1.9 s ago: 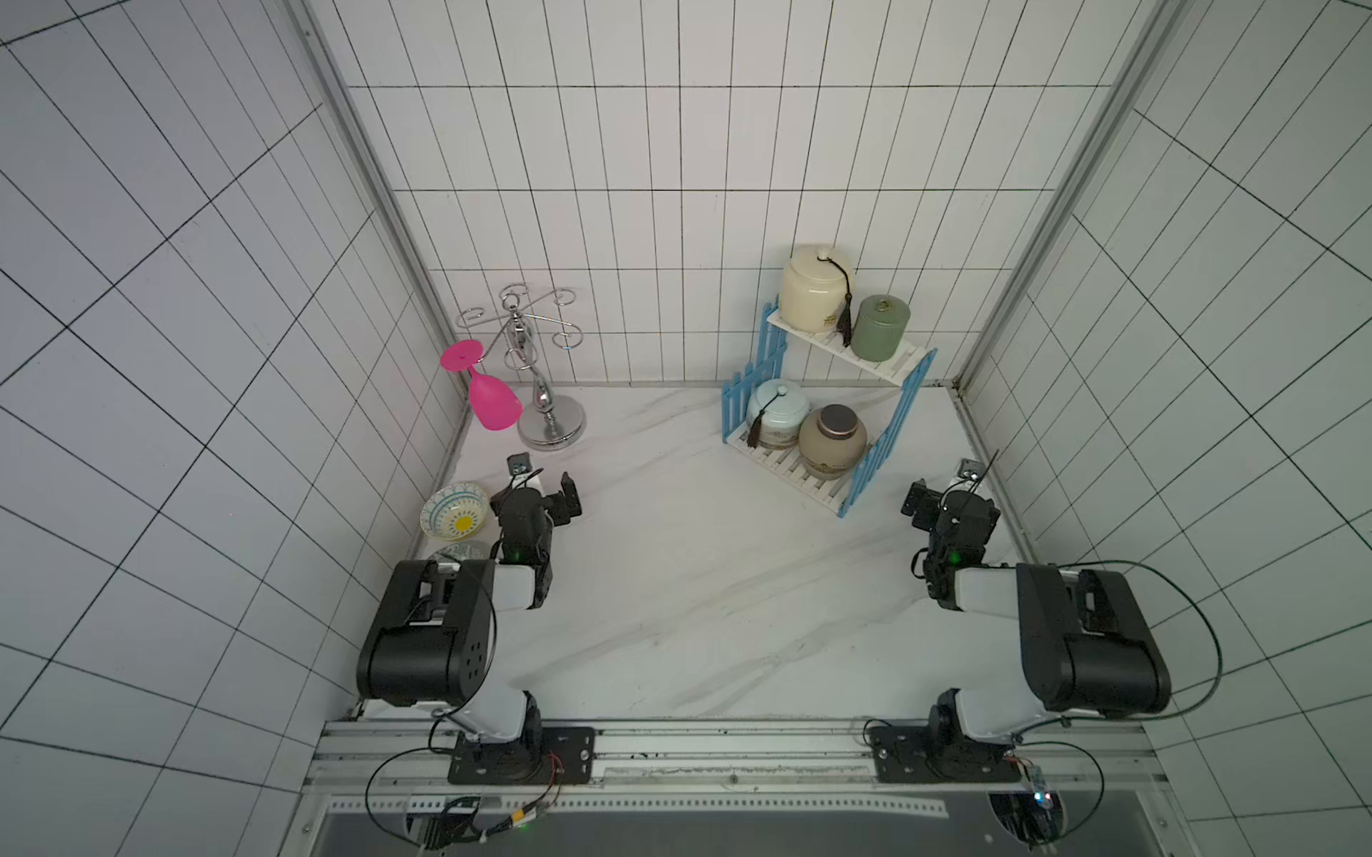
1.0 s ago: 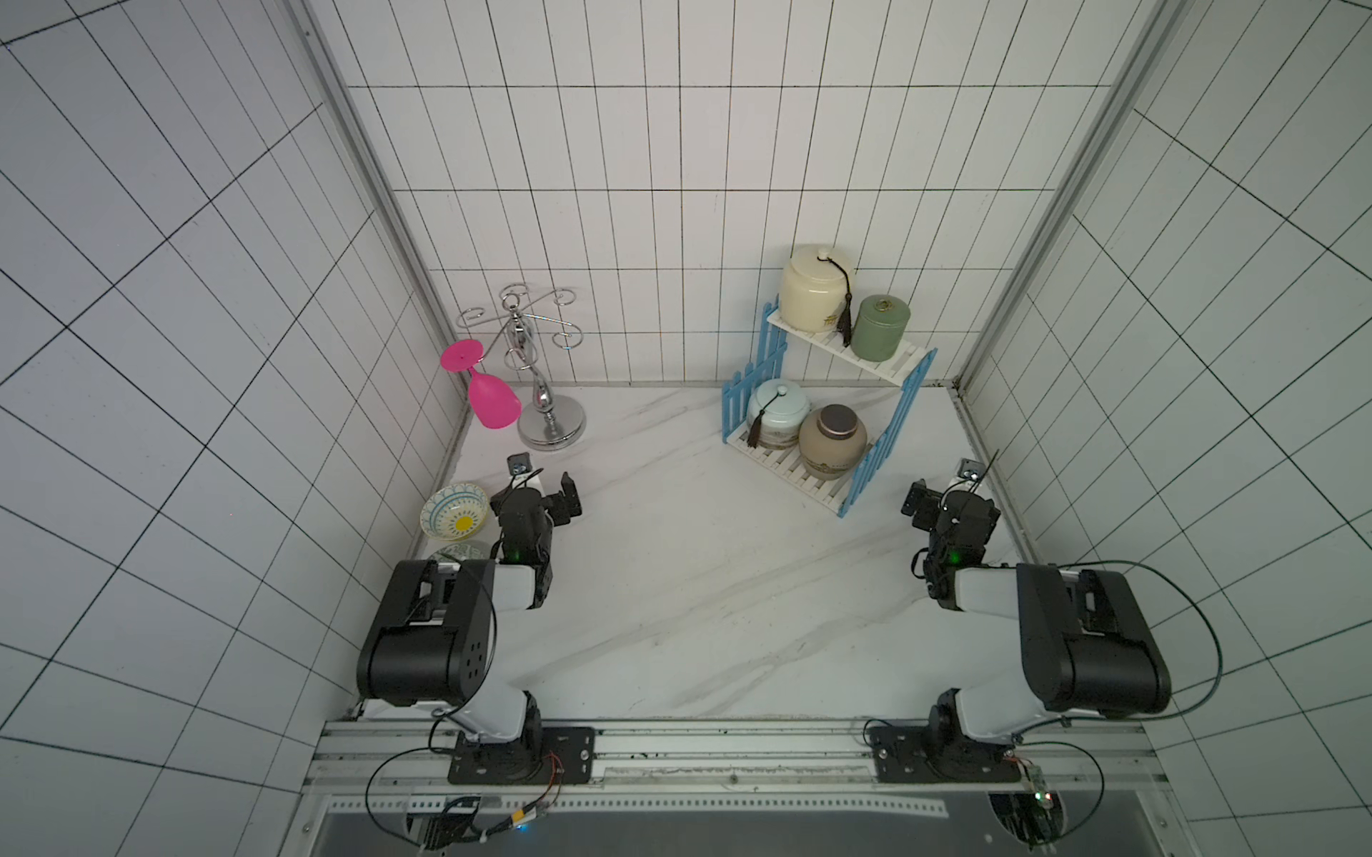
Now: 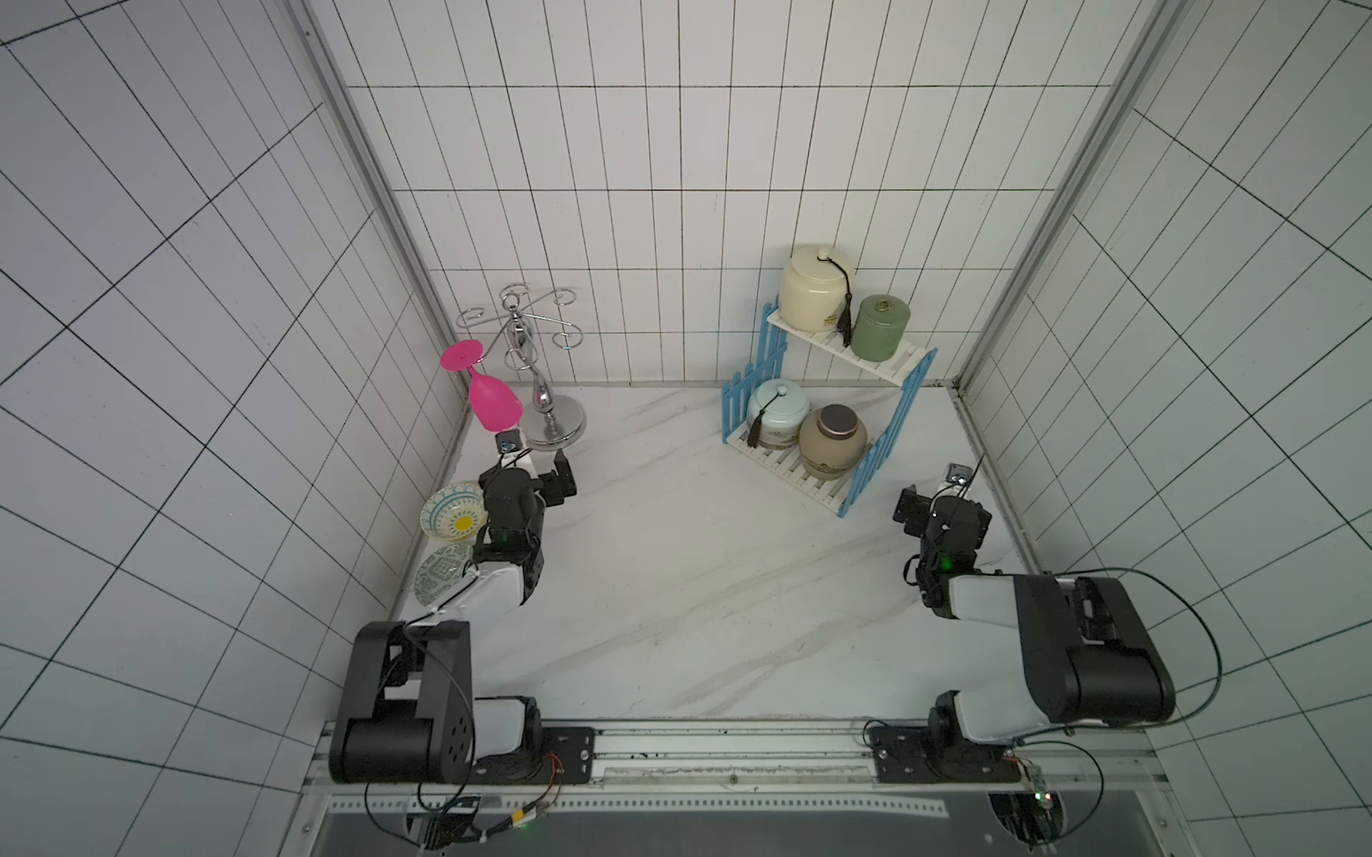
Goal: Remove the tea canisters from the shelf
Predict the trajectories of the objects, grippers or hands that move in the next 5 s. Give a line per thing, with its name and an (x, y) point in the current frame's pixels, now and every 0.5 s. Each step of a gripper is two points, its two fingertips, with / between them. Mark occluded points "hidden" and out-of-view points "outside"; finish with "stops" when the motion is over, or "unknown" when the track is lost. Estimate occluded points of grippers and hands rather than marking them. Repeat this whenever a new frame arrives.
blue and white shelf: (827, 405) (827, 405) (827, 405) (827, 405) (827, 405) (827, 405) (827, 405) (829, 405) (821, 407) (771, 423) (749, 424)
cream tea canister: (812, 291) (812, 291) (812, 291) (812, 291) (812, 291) (812, 291) (812, 291) (812, 291) (802, 293) (740, 315) (711, 323)
green tea canister: (879, 328) (879, 328) (879, 328) (879, 328) (879, 328) (879, 328) (879, 328) (881, 326) (873, 327) (817, 336) (790, 337)
pale blue tea canister: (778, 414) (778, 414) (778, 414) (778, 414) (778, 414) (778, 414) (778, 414) (780, 414) (773, 415) (728, 441) (709, 453)
brown tea canister: (832, 441) (832, 441) (832, 441) (832, 441) (832, 441) (832, 441) (832, 441) (833, 441) (829, 441) (792, 453) (776, 456)
robot's left gripper: (507, 464)/(560, 454) (509, 457)/(566, 452) (519, 481)/(572, 479) stops
robot's right gripper: (913, 488)/(968, 503) (934, 458)/(990, 483) (917, 468)/(967, 500) (879, 444)/(927, 473) (865, 453)/(905, 474) (857, 458)/(887, 472) (861, 459)/(875, 465) (864, 458)/(871, 461) (861, 458)/(867, 461) (829, 466)/(835, 467) (820, 464)/(825, 464)

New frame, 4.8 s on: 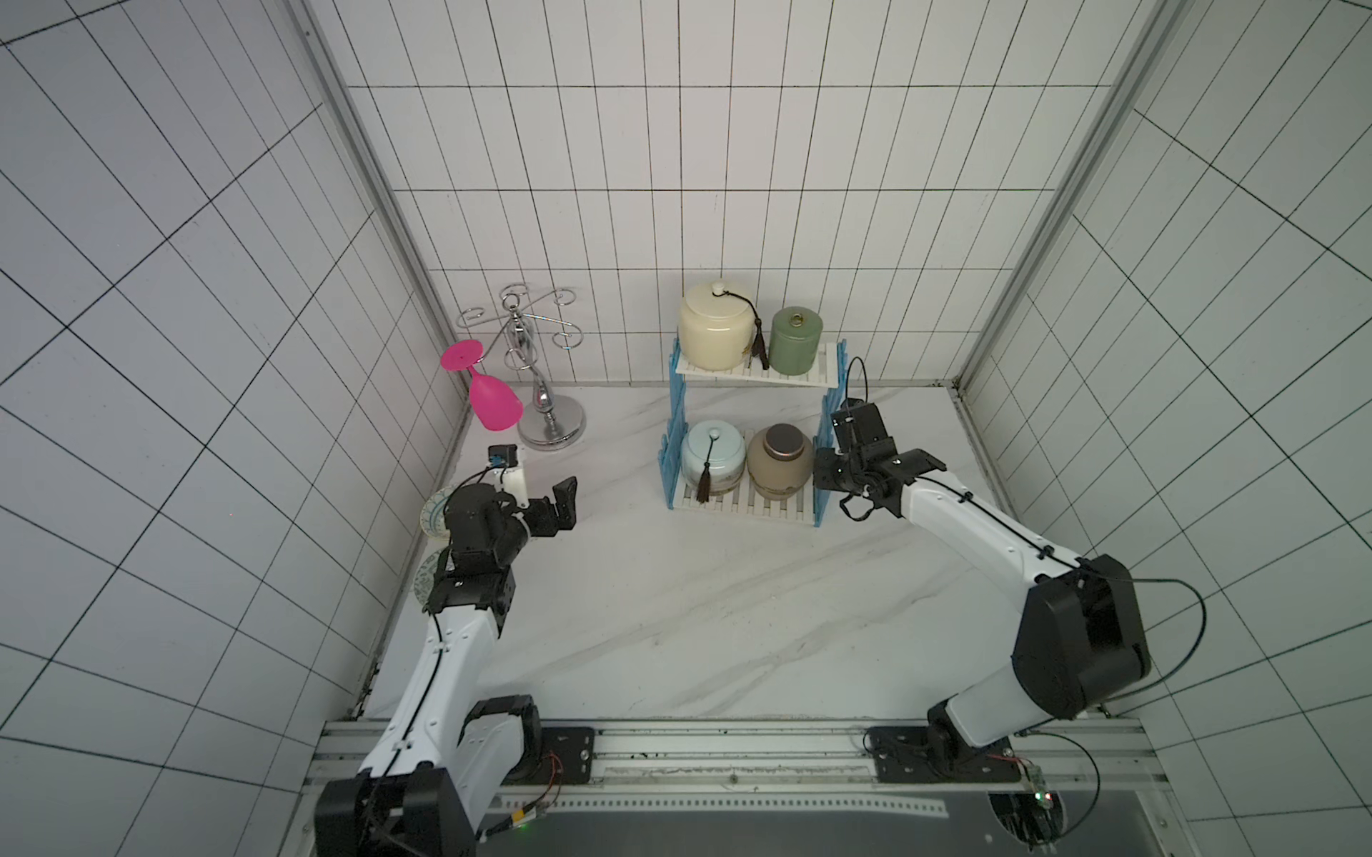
blue and white shelf: (752, 428) (743, 418) (733, 407) stops
cream tea canister: (716, 326) (703, 319) (690, 313) stops
green tea canister: (795, 341) (781, 331) (767, 321) (767, 319) stops
pale blue tea canister: (712, 456) (704, 449) (697, 441) stops
brown tea canister: (780, 461) (771, 450) (761, 439) stops
robot's left gripper: (521, 482)/(573, 481) (521, 481)/(573, 481) (521, 481)/(573, 481) (523, 481)/(575, 481) (527, 481)/(579, 482) (543, 482)/(593, 491) (569, 486)/(613, 505) stops
robot's right gripper: (822, 468)/(828, 469) (810, 450)/(815, 451) (807, 439)/(812, 440) (806, 434)/(811, 435) (806, 432)/(811, 433) (812, 410)/(839, 417) (776, 399)/(824, 401) (745, 407)/(792, 403) stops

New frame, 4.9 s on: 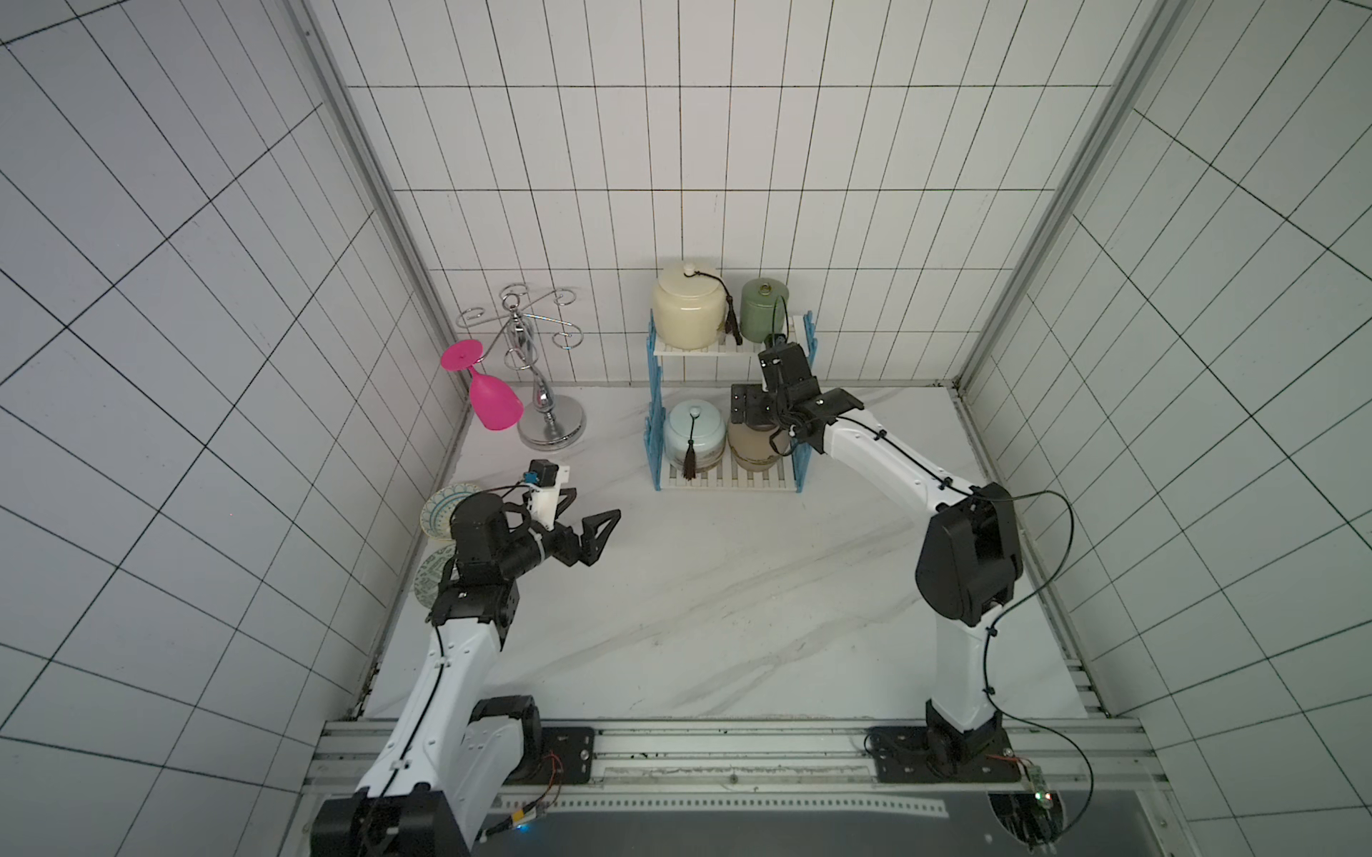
brown tea canister: (757, 433) (758, 434) (758, 434) (759, 435) (759, 435) (758, 439) (757, 450) (793, 480) (843, 516) (869, 542) (885, 555)
robot's right gripper: (736, 398)/(785, 397) (736, 402)/(784, 401) (738, 403)/(786, 403) (739, 415)/(785, 413) (743, 413)/(779, 411) (743, 420)/(780, 417) (742, 427)/(781, 422) (777, 454)/(818, 451) (827, 491)/(872, 493) (862, 520)/(908, 527) (875, 527)/(921, 537)

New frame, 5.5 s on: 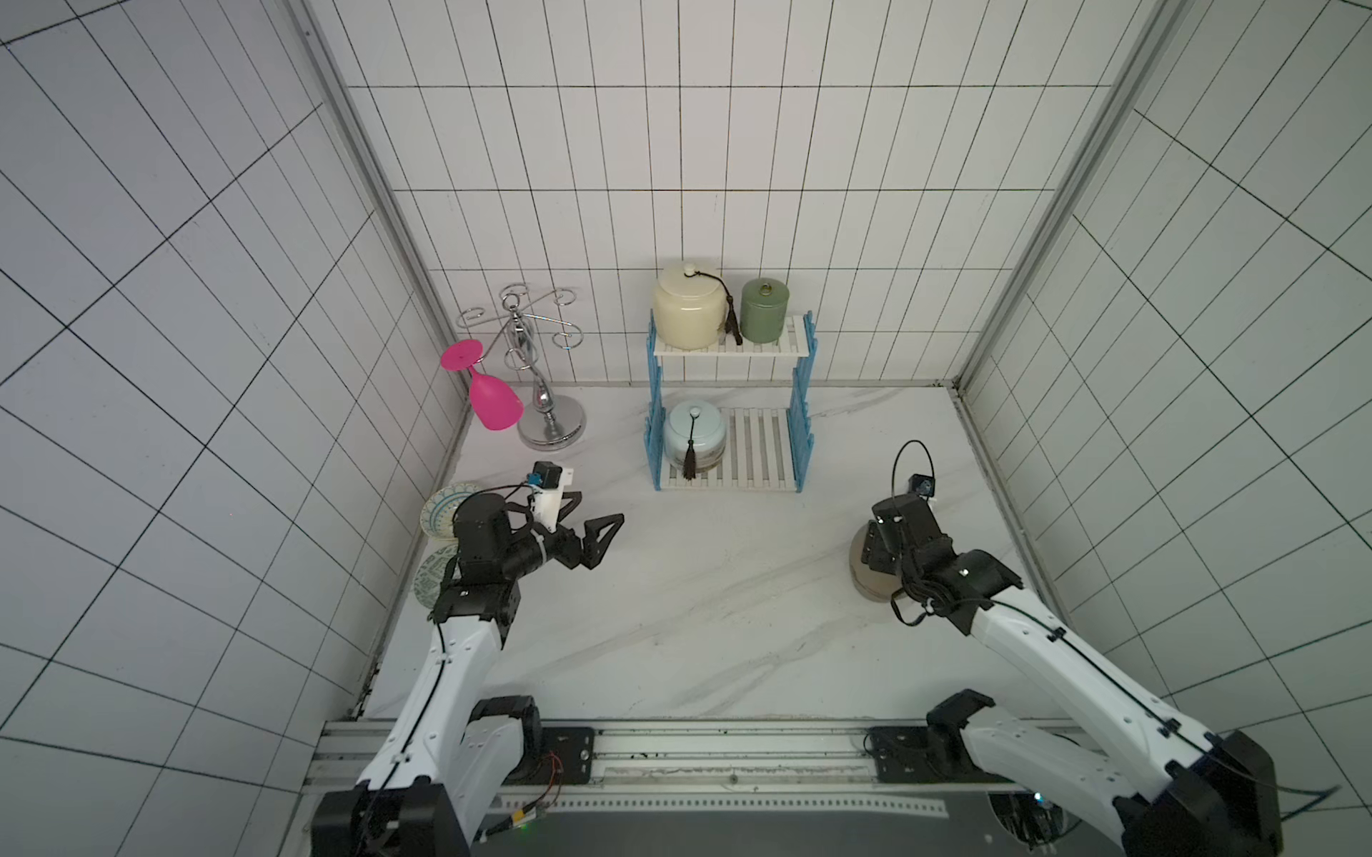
robot's right gripper: (876, 534)/(921, 543) (874, 527)/(928, 540) (848, 492)/(906, 496) (778, 466)/(829, 459) (721, 427)/(766, 416) (695, 415)/(733, 405) (687, 412)/(714, 404) (686, 411)/(708, 405) (688, 408)/(696, 405) (688, 408)/(695, 406) (702, 419)/(709, 417)

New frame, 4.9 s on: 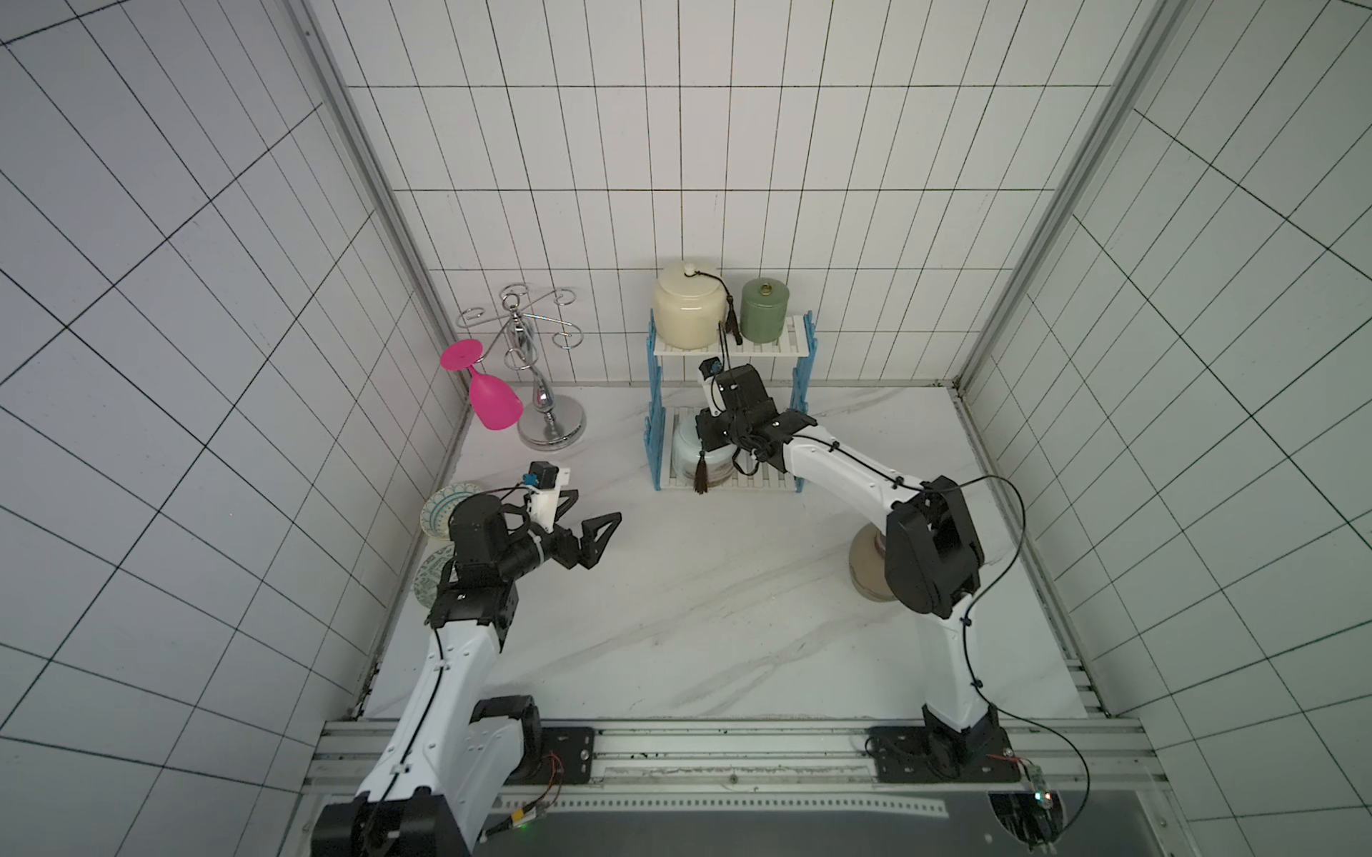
pale blue tea canister: (705, 446) (729, 463) (744, 497) (758, 531) (772, 551) stops
robot's left gripper: (579, 494)/(619, 516) (580, 494)/(620, 517) (580, 495)/(620, 517) (580, 495)/(620, 517) (580, 494)/(620, 517) (579, 494)/(619, 516) (579, 494)/(618, 516) (578, 494)/(618, 514) (571, 458)/(615, 479) (561, 437)/(608, 454) (549, 428)/(597, 441)
robot's right gripper: (698, 418)/(705, 416) (724, 430)/(731, 428) (745, 468)/(753, 465) (757, 507)/(765, 503) (769, 527)/(776, 523) (768, 529)/(778, 525) (760, 509)/(791, 496) (772, 440)/(824, 429) (791, 342)/(844, 340) (760, 315)/(809, 309) (746, 309)/(791, 301)

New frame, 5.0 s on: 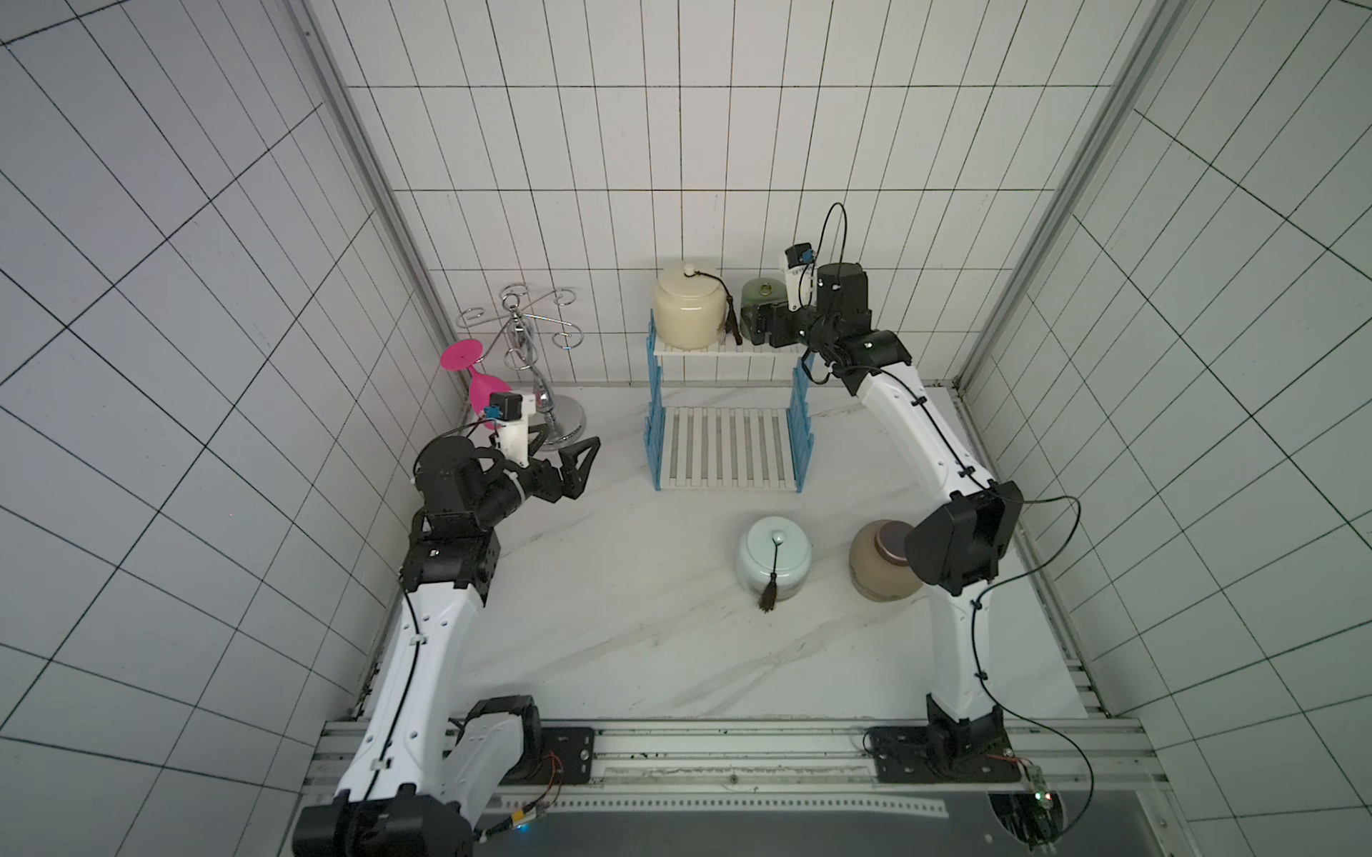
green tea canister: (763, 311) (763, 311) (763, 307) (771, 314) (742, 374) (712, 454) (667, 499) (645, 531) (650, 543) (650, 553) (650, 555)
robot's left gripper: (549, 428)/(597, 441) (546, 427)/(593, 440) (544, 429)/(592, 440) (539, 440)/(587, 449) (533, 448)/(581, 455) (526, 452)/(575, 455) stops
robot's right gripper: (745, 310)/(790, 301) (741, 303)/(784, 293) (745, 299)/(783, 290) (751, 307)/(791, 297) (719, 367)/(759, 347) (689, 457)/(725, 432) (645, 507)/(676, 475) (626, 539)/(654, 506) (631, 554)/(657, 521) (632, 564)/(658, 531) (631, 567)/(658, 531)

